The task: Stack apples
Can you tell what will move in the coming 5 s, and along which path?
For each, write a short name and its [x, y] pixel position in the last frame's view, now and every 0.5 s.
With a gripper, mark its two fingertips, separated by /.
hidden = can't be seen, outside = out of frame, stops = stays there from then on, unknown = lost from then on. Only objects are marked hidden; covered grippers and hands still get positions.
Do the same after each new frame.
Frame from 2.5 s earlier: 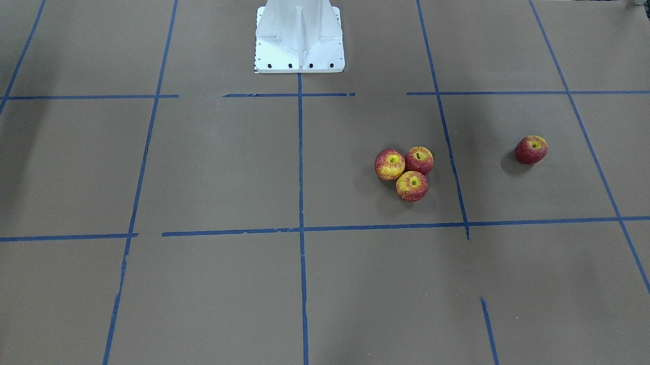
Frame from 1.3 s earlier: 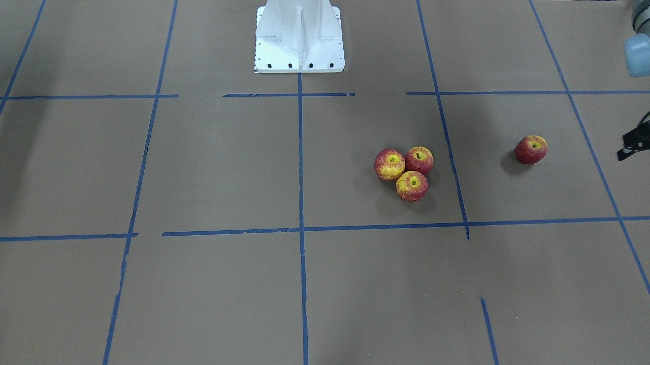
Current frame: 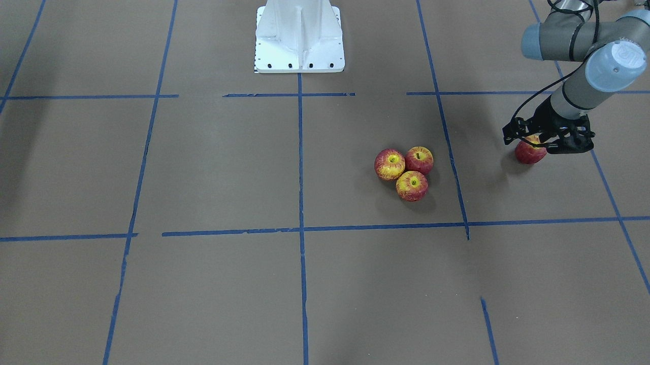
red apple: [531, 149] [531, 149] [531, 149] [531, 149] [530, 150] [528, 151] [524, 154] [519, 156] [482, 163] [436, 159] [417, 155]
robot's left gripper: [538, 143]/[505, 145] [546, 136]/[513, 138] [548, 139]/[515, 140] [547, 142]/[514, 143] [546, 146]/[514, 147] [541, 152]/[511, 152] [535, 157]/[510, 157] [518, 167]/[492, 166] [485, 169]/[457, 170] [437, 162]/[410, 163] [422, 156]/[396, 157]

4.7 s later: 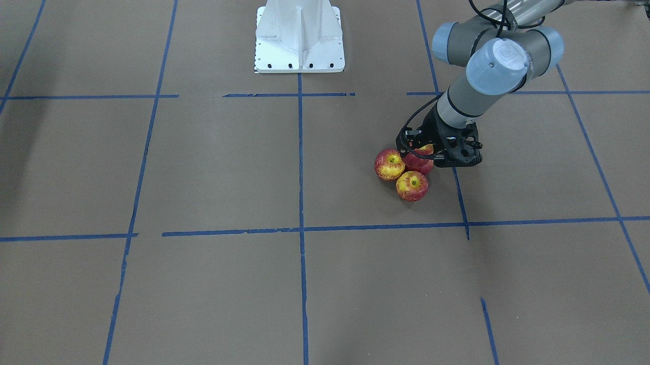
robot's left gripper: [427, 158]/[401, 159] [421, 156]/[395, 157] [421, 157]/[395, 158] [419, 159]/[393, 159] [420, 164]/[394, 165] [424, 164]/[393, 165] [454, 157]/[416, 160] [547, 159]/[505, 159] outside/[616, 163] outside outside

